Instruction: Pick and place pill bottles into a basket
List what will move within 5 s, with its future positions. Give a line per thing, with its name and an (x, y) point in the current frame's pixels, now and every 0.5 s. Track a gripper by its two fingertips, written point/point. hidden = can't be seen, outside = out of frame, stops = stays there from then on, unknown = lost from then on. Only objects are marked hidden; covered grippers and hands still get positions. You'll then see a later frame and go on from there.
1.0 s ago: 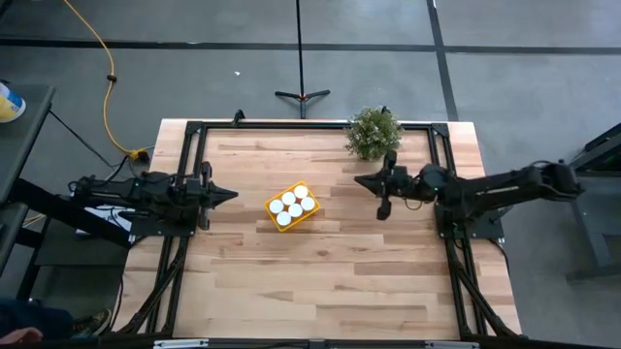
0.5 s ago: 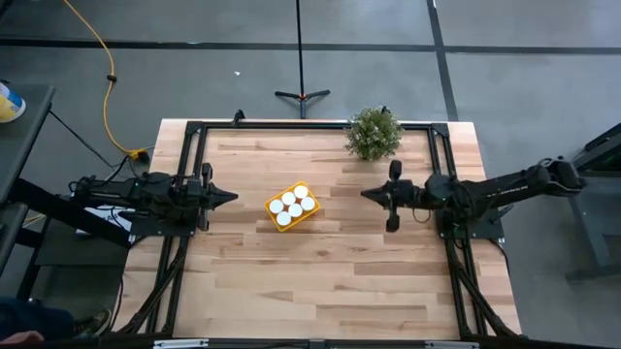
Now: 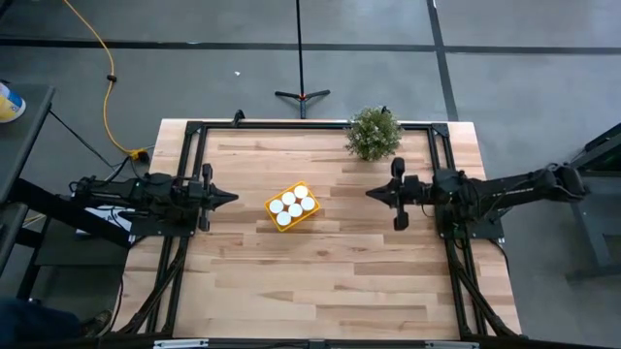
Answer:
robot's right gripper: (365, 193)/(365, 193) (375, 194)/(375, 194) (380, 191)/(380, 191) (384, 196)/(384, 196) (393, 202)/(393, 202) stops

